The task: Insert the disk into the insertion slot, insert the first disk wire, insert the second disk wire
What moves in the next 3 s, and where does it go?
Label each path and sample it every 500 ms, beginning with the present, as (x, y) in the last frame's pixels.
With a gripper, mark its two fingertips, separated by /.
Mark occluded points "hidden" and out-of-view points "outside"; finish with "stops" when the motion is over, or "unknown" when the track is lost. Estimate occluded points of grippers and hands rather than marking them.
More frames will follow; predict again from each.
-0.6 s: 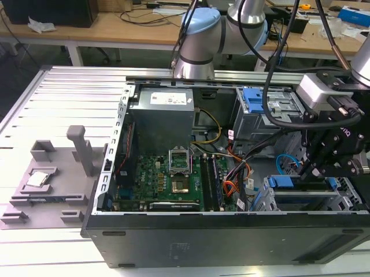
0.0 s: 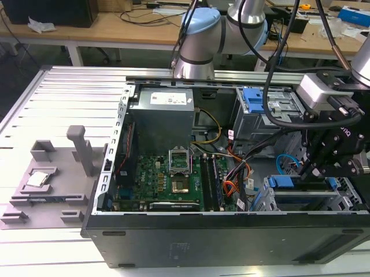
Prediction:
gripper: (303, 175)/(304, 178) (304, 173)/(306, 176) (305, 174)/(307, 177) (304, 175)/(306, 178) (304, 175)/(306, 179) (305, 170)/(309, 177) (316, 161)/(317, 161)

